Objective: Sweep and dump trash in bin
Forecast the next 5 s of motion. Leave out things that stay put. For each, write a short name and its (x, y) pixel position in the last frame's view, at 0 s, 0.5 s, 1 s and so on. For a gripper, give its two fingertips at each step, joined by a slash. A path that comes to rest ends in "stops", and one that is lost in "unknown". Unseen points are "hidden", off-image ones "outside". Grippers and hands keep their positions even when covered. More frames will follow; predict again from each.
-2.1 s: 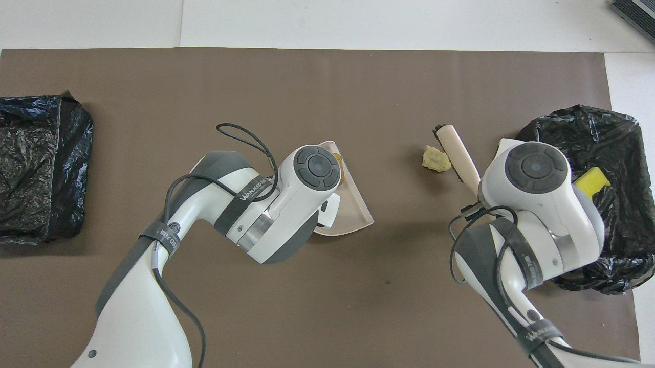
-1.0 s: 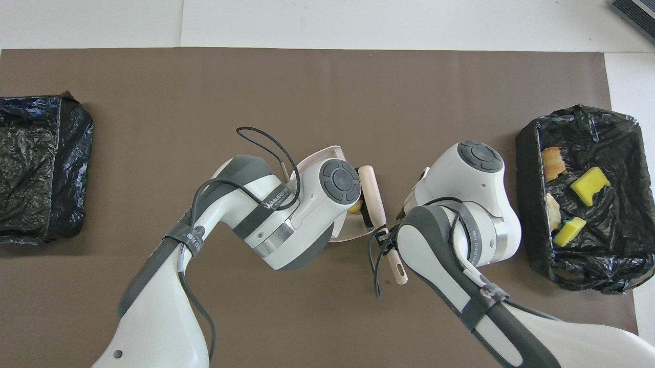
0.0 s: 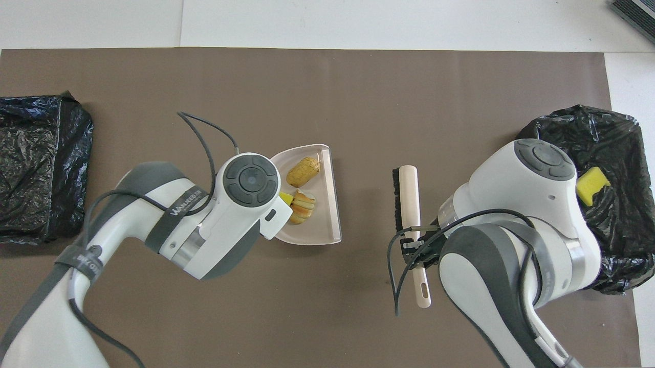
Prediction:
beige dustpan: (294, 198) (192, 158) (72, 146) (33, 155) (1, 162) hidden hidden hidden hidden hidden hidden
beige hand brush: (412, 234) (381, 280) (354, 290) (334, 297) (319, 302) stops
pale striped bread piece: (301, 208) (205, 171) (89, 162) hidden hidden (10, 180) (32, 192) (37, 193) stops
golden brown nugget: (302, 172) (197, 130) (82, 118) hidden hidden (8, 142) (34, 153) (38, 156) stops
yellow sponge piece: (280, 200) (177, 169) (59, 157) hidden hidden hidden hidden hidden hidden hidden (1, 193)
robot's left gripper: (237, 208)/(236, 195) (133, 184)/(129, 170) outside outside outside outside outside outside outside outside outside
robot's right gripper: (421, 263)/(410, 263) (393, 310)/(381, 311) (363, 318)/(351, 318) (334, 318)/(323, 318) (327, 328)/(316, 328) (329, 328)/(318, 328) (332, 326)/(313, 326) (341, 304)/(302, 307) (390, 223)/(350, 223) (431, 184)/(388, 184) (542, 151)/(489, 153)

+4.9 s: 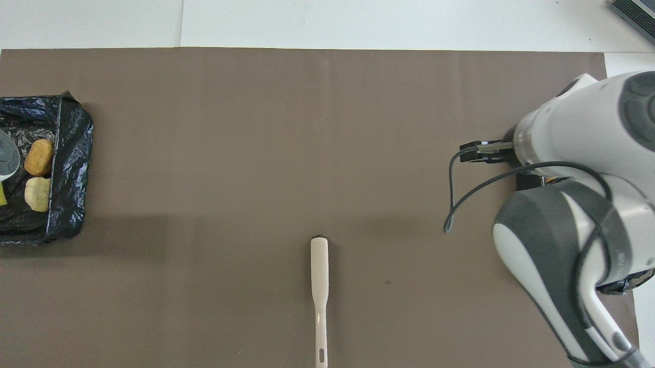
beige dustpan: hidden (3, 158) (96, 153) (202, 150) (280, 157) (314, 149) (318, 144) stops
robot's left gripper: outside outside (10, 181)/(3, 165) (160, 197)/(148, 188) (262, 205)/(249, 202) (314, 194)/(302, 193) (322, 181)/(306, 181) (300, 165)/(260, 167) (217, 182)/(168, 182) (109, 201)/(50, 192) (48, 189)/outside
robot's right gripper: (525, 152)/(474, 154) (654, 180)/(592, 181) outside/(605, 188) (652, 195)/(594, 193) (651, 190)/(592, 190) (648, 189)/(589, 190) (648, 189)/(589, 190) (648, 189)/(589, 190) (641, 189)/(583, 190) (653, 190)/(594, 190) (651, 190)/(592, 190)

